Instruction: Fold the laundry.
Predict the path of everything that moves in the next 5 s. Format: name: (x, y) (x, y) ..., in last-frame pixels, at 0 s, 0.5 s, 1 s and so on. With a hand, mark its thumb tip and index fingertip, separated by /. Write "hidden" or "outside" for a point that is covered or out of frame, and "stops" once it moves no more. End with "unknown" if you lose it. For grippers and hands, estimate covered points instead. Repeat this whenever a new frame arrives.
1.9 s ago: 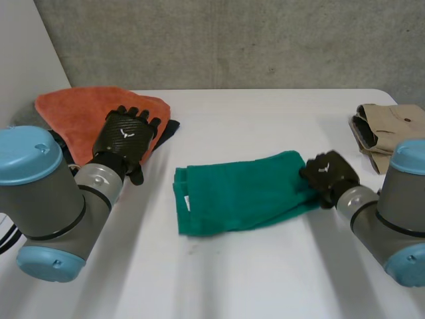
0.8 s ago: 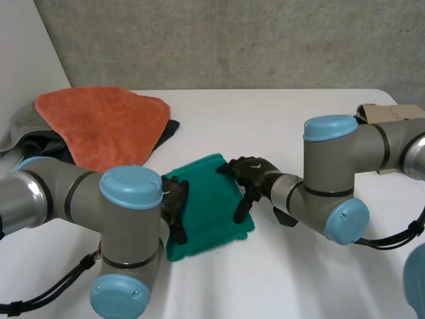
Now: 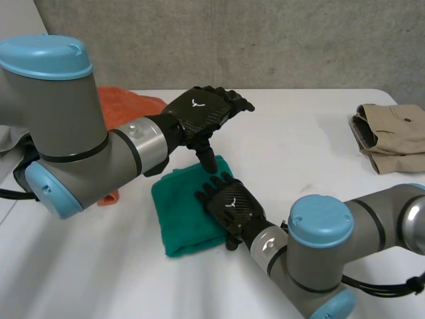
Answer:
green towel: (197, 206) (188, 195) (244, 110) (393, 75) (399, 119) stops
orange towel: (106, 131) (106, 131) (106, 131) (106, 131) (106, 131) (106, 131) (108, 131) (116, 133) (192, 144) (228, 186) (232, 195)
left robot hand: (212, 170)/(252, 109) (211, 170)/(251, 110) (200, 125)/(238, 53) (206, 120)/(244, 42) (218, 130)/(259, 53) (194, 116)/(234, 35) (75, 133)/(94, 93) (90, 97)/(96, 80) (232, 91)/(239, 74) (213, 107)/(225, 51) (131, 146)/(144, 109)
right robot hand: (230, 247)/(197, 195) (216, 209)/(195, 177) (262, 106)/(246, 74) (422, 87)/(419, 55) (424, 142)/(424, 102) outside (330, 150)/(301, 94) (331, 178)/(302, 122) (354, 177)/(331, 120) (353, 188)/(330, 131) (331, 207)/(301, 152)

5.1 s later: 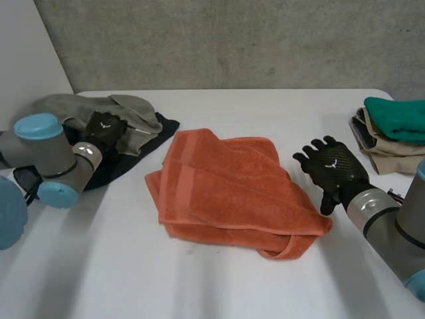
orange towel: (232, 195) (232, 195) (232, 195) (232, 195) (232, 195) (251, 181) (270, 169) (256, 168) (256, 164) (249, 171) (236, 114)
left robot hand: (114, 155)/(126, 125) (57, 128)/(58, 104) (121, 178)/(133, 144) (185, 228)/(207, 184) (185, 181)/(198, 156) (169, 124)/(178, 108) (159, 128)/(167, 111) (157, 109)/(163, 92) (142, 106)/(147, 90) (117, 114)/(122, 98) (92, 126)/(98, 111)
right robot hand: (325, 211)/(295, 156) (328, 215)/(299, 158) (328, 230)/(299, 172) (328, 246)/(300, 185) (315, 240)/(296, 181) (307, 181)/(295, 152) (313, 150)/(287, 114) (319, 170)/(291, 124) (375, 156)/(357, 125) (410, 151)/(396, 129) (413, 157)/(393, 136)

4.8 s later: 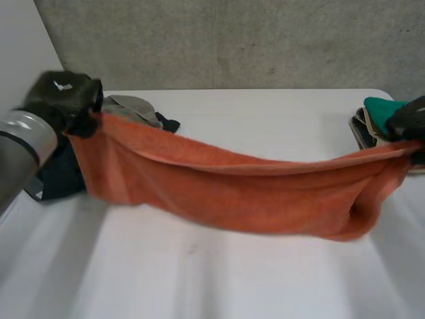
orange towel: (239, 186) (232, 7) (232, 76) (232, 144) (240, 204) (226, 62) (222, 107) (228, 192) (232, 201) (231, 182) (231, 182)
left robot hand: (92, 126)/(98, 111) outside outside (103, 146)/(108, 133) (86, 231)/(105, 206) outside (112, 163)/(116, 141) (91, 229)/(105, 203) (97, 214)/(112, 190) (117, 160)/(129, 130) (125, 170)/(143, 126)
right robot hand: (413, 157)/(393, 136) outside outside (341, 189)/(337, 174) (396, 238)/(370, 217) outside (336, 161)/(322, 136) (377, 213)/(352, 188) (376, 204)/(352, 181) (352, 162)/(335, 131) (348, 168)/(333, 124)

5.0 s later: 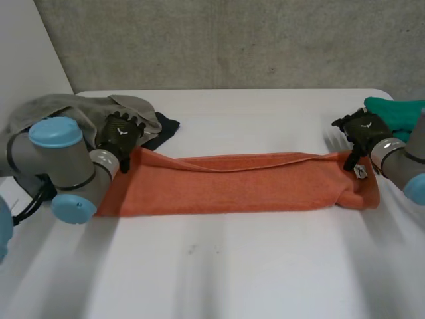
orange towel: (231, 182) (230, 181) (230, 181) (265, 186) (262, 190) (225, 191) (225, 191) (225, 191) (225, 191) (229, 191) (226, 196)
left robot hand: (125, 170)/(143, 126) (118, 135)/(125, 90) (115, 149)/(124, 92) (114, 154)/(124, 93) (114, 157)/(123, 93) (120, 160)/(130, 94) (155, 169)/(170, 107) (208, 182)/(221, 132) (165, 179)/(177, 126) (137, 178)/(149, 114) (170, 202)/(179, 142)
right robot hand: (348, 168)/(333, 124) (347, 133)/(345, 84) (375, 207)/(365, 169) (406, 174)/(398, 147) (321, 182)/(308, 165) (210, 234)/(167, 191) (301, 227)/(279, 179) (285, 228)/(265, 180) (296, 221)/(278, 189) (209, 203)/(192, 183) (235, 211)/(217, 173)

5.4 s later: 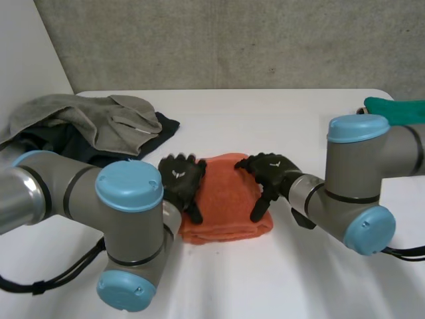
green towel: (399, 120) (399, 120) (399, 120) (399, 120) hidden (398, 130) stops
orange towel: (223, 199) (221, 199) (218, 195) (241, 151) (327, 101) (397, 110) (401, 112) stops
left robot hand: (197, 221)/(203, 163) (199, 205)/(220, 144) (215, 171)/(255, 109) (211, 156)/(249, 92) (206, 139)/(243, 70) (215, 152)/(254, 84) (206, 137)/(242, 64) (158, 82)/(183, 0) outside outside (74, 120)/(88, 74)
right robot hand: (255, 218)/(236, 165) (259, 227)/(231, 174) (232, 236)/(204, 189) (254, 165)/(237, 130) (343, 104)/(335, 72) (412, 124)/(412, 96) outside (412, 73)/(406, 10) (384, 122)/(370, 61) (356, 171)/(334, 111) (344, 194)/(319, 136)

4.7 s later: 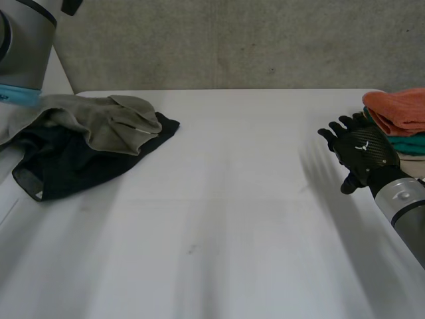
grey towel: (85, 122) (85, 122) (96, 110) (150, 84) (210, 188) (232, 220) (229, 205) (229, 203) (232, 207) (232, 188) (224, 66)
left robot hand: outside (74, 119)/(86, 79) (74, 118)/(80, 95) outside (181, 169)/(193, 117) (164, 163)/(174, 120) (137, 152)/(144, 125) (130, 160)/(136, 144) (139, 172)/(146, 156) (127, 144)/(133, 127) (89, 47)/(95, 31)
right robot hand: (345, 190)/(320, 132) (344, 196)/(319, 138) (344, 199)/(319, 142) (348, 199)/(324, 140) (345, 219)/(327, 158) (341, 211)/(326, 161) (335, 183)/(325, 152) (324, 192)/(313, 168) (320, 209)/(305, 181) (338, 153)/(329, 136) (358, 70)/(351, 44)

